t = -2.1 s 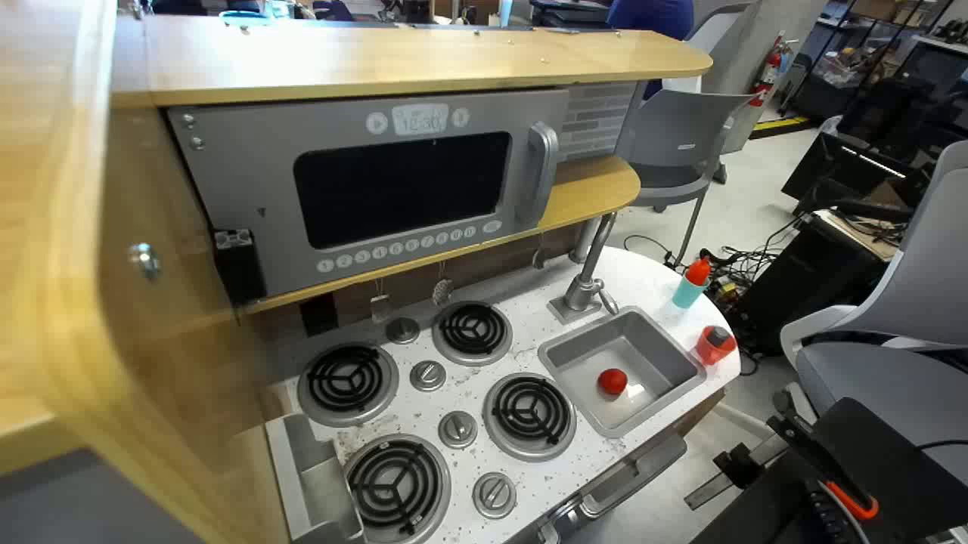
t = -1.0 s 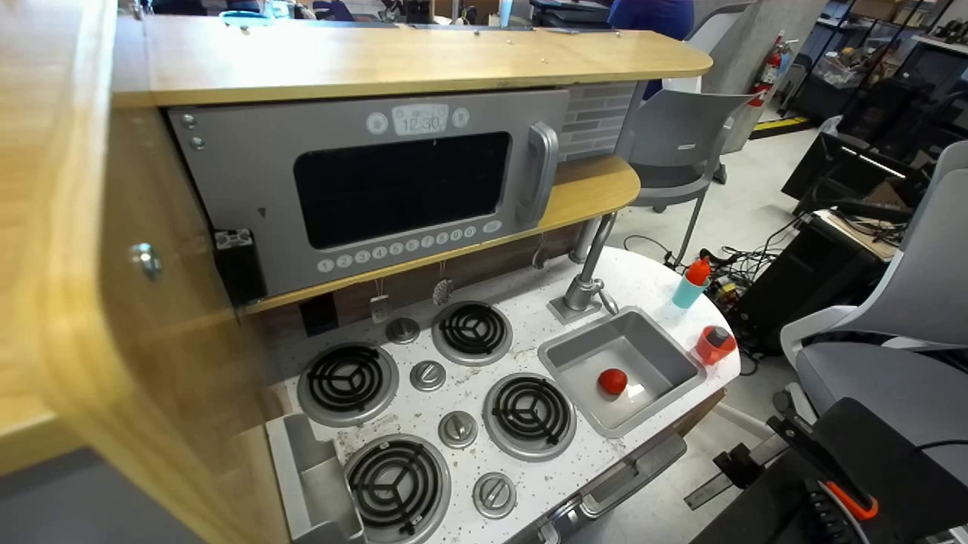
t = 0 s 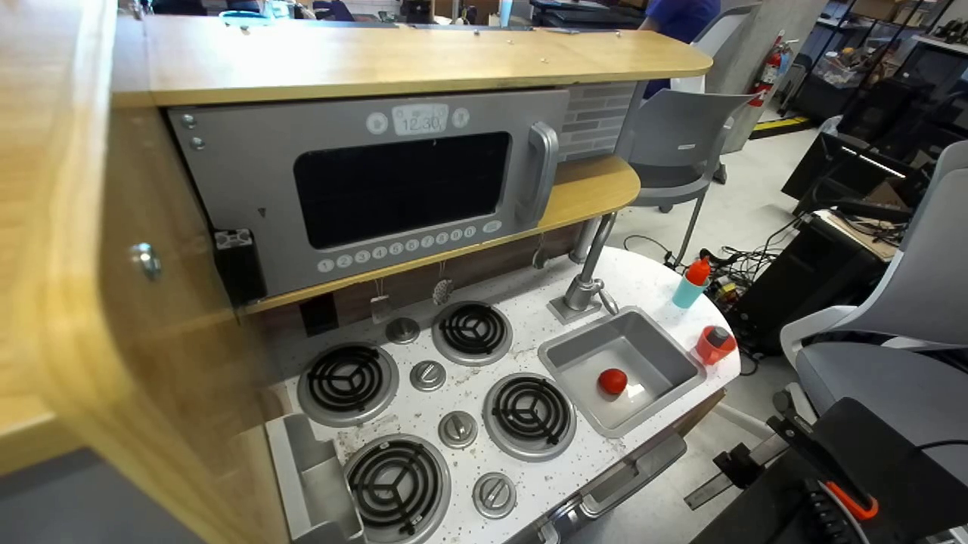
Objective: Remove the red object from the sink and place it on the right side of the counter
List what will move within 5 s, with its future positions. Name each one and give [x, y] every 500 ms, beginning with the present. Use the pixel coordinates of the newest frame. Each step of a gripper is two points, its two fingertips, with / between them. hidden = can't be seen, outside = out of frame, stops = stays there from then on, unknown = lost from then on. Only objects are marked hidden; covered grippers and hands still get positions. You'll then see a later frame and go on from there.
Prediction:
red toy tomato: [613, 382] [613, 382] [613, 382] [613, 382] [613, 382] [613, 382] [613, 382] [613, 382] [613, 382] [621, 371] [634, 347]
gripper: outside outside/[962, 233] [862, 277]/[822, 293] [787, 303]/[751, 324] [742, 339]/[712, 364] [711, 356]/[686, 384] [684, 355]/[658, 383] [652, 344]/[625, 370] [641, 360]/[612, 384] [628, 369]/[605, 389] [633, 355]/[618, 366]

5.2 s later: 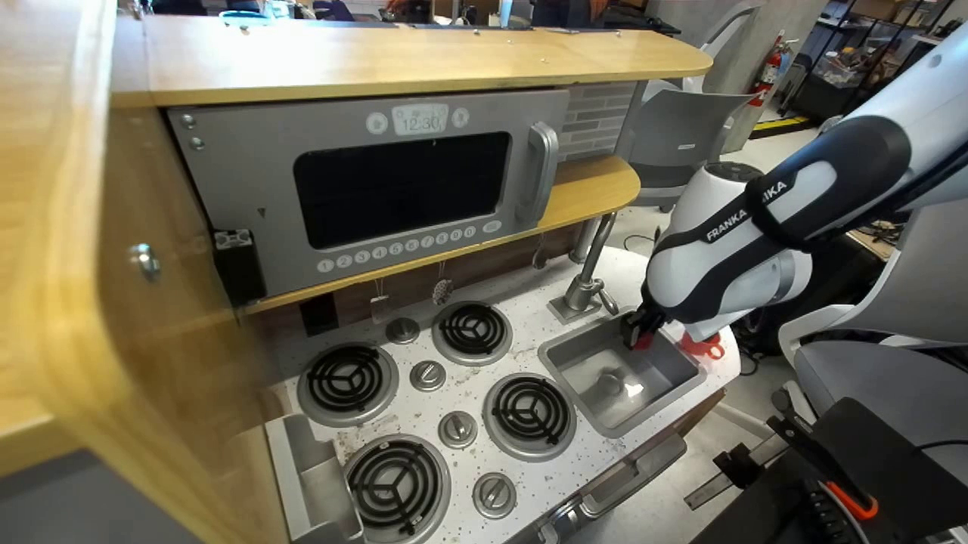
red toy tomato: [640, 337] [668, 316] [697, 304] [716, 297] [705, 292] [689, 293] [674, 294] [665, 298] [670, 310] [674, 321] [675, 323]
gripper: [645, 336]/[629, 345] [675, 309]/[658, 317] [704, 304]/[685, 311] [721, 299]/[703, 305] [711, 294]/[692, 299] [685, 286]/[667, 291] [668, 289]/[651, 295] [674, 300]/[656, 306] [676, 299]/[653, 306] [679, 289]/[643, 300] [682, 265]/[645, 277]

